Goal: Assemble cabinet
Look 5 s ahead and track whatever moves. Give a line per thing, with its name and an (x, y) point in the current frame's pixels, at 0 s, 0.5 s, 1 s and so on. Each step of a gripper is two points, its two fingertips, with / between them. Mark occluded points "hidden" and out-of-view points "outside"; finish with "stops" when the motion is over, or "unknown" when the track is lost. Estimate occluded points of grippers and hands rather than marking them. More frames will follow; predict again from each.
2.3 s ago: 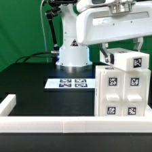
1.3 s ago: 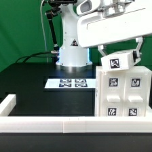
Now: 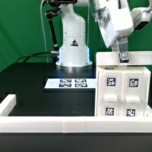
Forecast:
white cabinet top: (124, 58) (123, 59) (121, 60) (121, 60) (121, 61) stops
gripper: (120, 62)/(124, 60) (122, 61)/(119, 61) (122, 59)/(120, 58) (124, 50)/(121, 45) (123, 50)/(123, 45) (115, 50)/(139, 40) (111, 50)/(144, 39) (108, 49)/(142, 42) (111, 53)/(139, 48) (112, 57)/(132, 54) (112, 58)/(129, 56)

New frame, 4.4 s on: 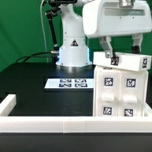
white cabinet top: (122, 61) (122, 61) (121, 62) (121, 61) (120, 61) (117, 60) (120, 60) (123, 59) (122, 60) (121, 62) (121, 62)
gripper: (113, 56)/(134, 53) (111, 58)/(130, 55) (113, 57)/(128, 56) (108, 58)/(130, 55) (107, 58)/(131, 54) (106, 58)/(130, 54) (111, 58)/(130, 54) (116, 58)/(127, 54) (120, 57)/(122, 56) (122, 57)/(120, 58) (123, 49)/(122, 46)

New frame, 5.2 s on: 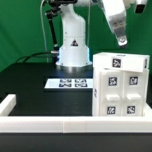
gripper: (123, 47)/(123, 44) (117, 48)/(135, 43) (114, 49)/(146, 42) (110, 50)/(145, 43) (112, 50)/(138, 46) (114, 56)/(131, 51) (113, 62)/(128, 57) (115, 62)/(126, 58) (110, 62)/(128, 59) (108, 61)/(131, 58) (109, 61)/(133, 59)

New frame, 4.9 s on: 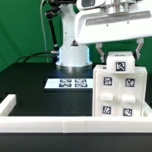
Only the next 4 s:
white cabinet top: (121, 62) (119, 62) (120, 62) (122, 62) (123, 61) (121, 60) (119, 61) (117, 62) (117, 62)
white cabinet body with doors: (119, 94) (119, 94) (120, 94) (121, 94) (121, 92) (118, 90) (117, 91) (116, 92) (116, 92)
gripper: (108, 61)/(133, 59) (110, 61)/(132, 59) (113, 60)/(130, 59) (119, 60)/(127, 59) (122, 59)/(125, 60) (125, 58)/(117, 60) (128, 56)/(119, 58) (144, 36)/(137, 34) outside/(150, 36)

